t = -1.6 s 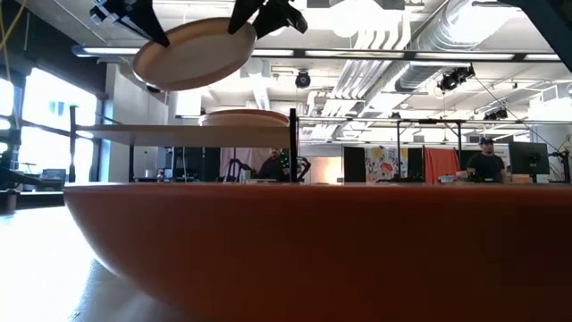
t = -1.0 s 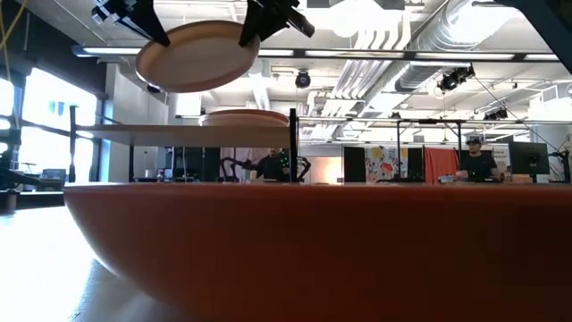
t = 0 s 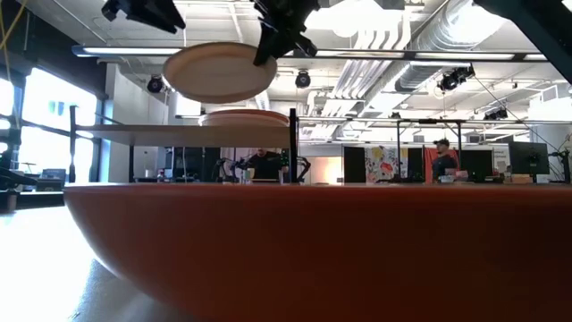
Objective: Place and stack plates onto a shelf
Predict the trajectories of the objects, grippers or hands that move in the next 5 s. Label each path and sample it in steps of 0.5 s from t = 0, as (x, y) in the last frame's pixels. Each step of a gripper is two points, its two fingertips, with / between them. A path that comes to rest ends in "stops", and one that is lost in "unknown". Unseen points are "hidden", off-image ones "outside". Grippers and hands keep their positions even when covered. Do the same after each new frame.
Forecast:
tan plate: (220, 72) (241, 77) (257, 82) (252, 88) (245, 95) (243, 105) (244, 107) (245, 110) (244, 113) stops
robot's left gripper: (177, 31)/(185, 27) (179, 27)/(187, 24) (179, 33)/(187, 30) (180, 36)/(188, 33) (186, 36)/(193, 32) (186, 36)/(193, 32) (186, 36)/(193, 32) (186, 36)/(193, 32) (186, 36)/(193, 32) (184, 41)/(190, 37) (180, 47)/(186, 44)
robot's right gripper: (257, 65)/(257, 65) (272, 73)/(272, 73) (287, 86)/(287, 86) (280, 90)/(280, 90) (278, 92)/(278, 92) (277, 105)/(277, 105) (275, 104)/(277, 105) (273, 102)/(281, 108) (271, 95)/(278, 103) (300, 82)/(306, 92) (313, 80)/(321, 87)

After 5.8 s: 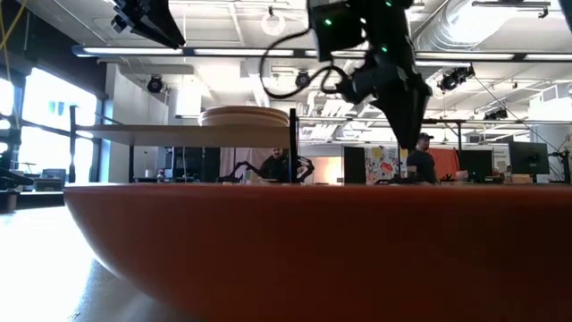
light blue plate: hidden hidden hidden hidden hidden (438, 185) (410, 159) (364, 114) (315, 74) (272, 53) (249, 67)
robot's right gripper: (406, 149)/(411, 149) (429, 176)/(434, 173) (420, 194)/(427, 191) (424, 202)/(431, 200) (427, 207)/(431, 206) (421, 193)/(421, 193) (391, 149)/(391, 149) (349, 100)/(349, 100) (308, 61)/(308, 61) (283, 38)/(283, 38) (262, 62)/(262, 62)

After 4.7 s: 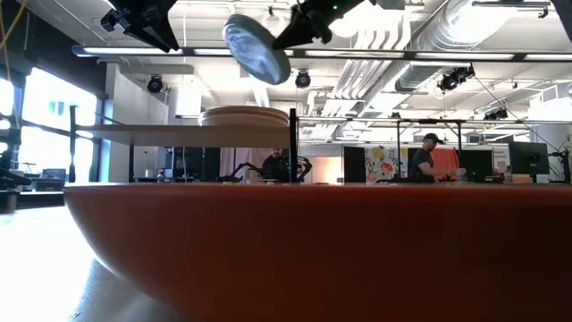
light blue plate: (256, 49) (244, 80) (245, 89) (247, 98) (247, 104) (244, 106) (243, 111) stops
robot's right gripper: (273, 47)/(273, 47) (261, 74)/(261, 74) (268, 101)/(268, 101) (269, 102)/(269, 101) (273, 104)/(273, 104) (269, 101)/(266, 98) (272, 102)/(269, 99) (266, 99)/(264, 96) (268, 110)/(266, 107) (258, 102)/(257, 99) (270, 114)/(268, 111)

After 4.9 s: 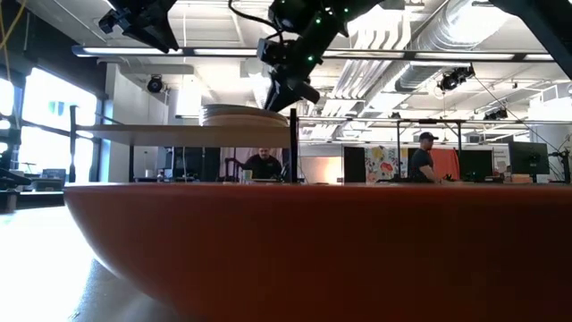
robot's left gripper: (170, 52)/(177, 50) (175, 77)/(184, 77) (183, 106)/(192, 106) (186, 121)/(195, 121) (192, 124)/(200, 124) (195, 121)/(203, 120) (211, 76)/(216, 70) (208, 63)/(211, 54) (208, 56)/(210, 47) stops
robot's right gripper: (267, 114)/(265, 111) (281, 93)/(281, 91) (293, 51)/(294, 51) (298, 55)/(300, 54) (298, 55)/(300, 55) (297, 55)/(299, 55) (321, 58)/(324, 62) (372, 89)/(375, 92) (457, 146)/(461, 145) (485, 190)/(490, 186) (501, 218)/(504, 214)

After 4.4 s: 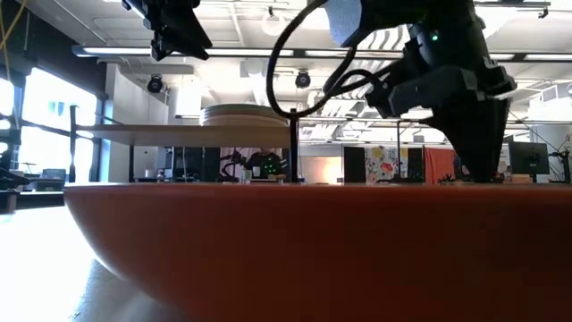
white deep plate: hidden hidden hidden (513, 159) (435, 123) (363, 90) (308, 66) (280, 58) (276, 52) stops
robot's left gripper: (208, 58)/(211, 49) (208, 58)/(211, 49) (208, 59)/(211, 50) (214, 59)/(219, 49) (211, 68)/(217, 59) (210, 48)/(215, 38) (195, 55)/(202, 47) (197, 61)/(206, 53) (209, 77)/(219, 69) (215, 74)/(224, 65) (213, 75)/(222, 66)
robot's right gripper: (481, 183)/(486, 180) (495, 213)/(499, 209) (518, 217)/(518, 217) (478, 137)/(478, 137) (409, 102)/(409, 102) (349, 75)/(349, 75) (319, 56)/(319, 56) (310, 49)/(310, 49) (315, 46)/(315, 46) stops

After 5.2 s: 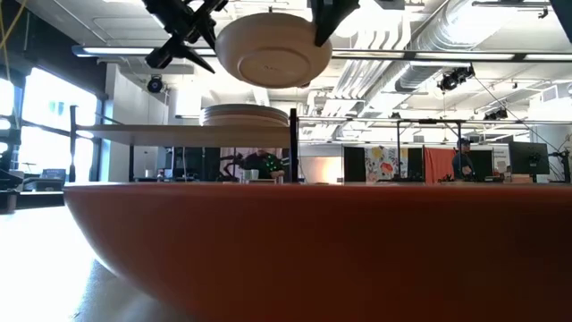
white deep plate: (273, 50) (270, 49) (266, 48) (259, 50) (236, 62) (213, 74) (179, 82) (153, 95) (152, 108) (153, 112) (153, 117)
robot's left gripper: (215, 73)/(224, 64) (216, 73)/(225, 65) (221, 70)/(221, 69) (220, 71)/(220, 71) (215, 75)/(215, 75) (183, 77)/(183, 77) (140, 74)/(140, 74) (101, 77)/(101, 77) (109, 92)/(109, 92) (109, 101)/(109, 101) (103, 102)/(109, 104)
robot's right gripper: (315, 47)/(315, 47) (304, 44)/(304, 44) (305, 44)/(305, 44) (303, 43)/(303, 43) (307, 45)/(300, 42) (326, 54)/(318, 51) (326, 56)/(319, 55) stops

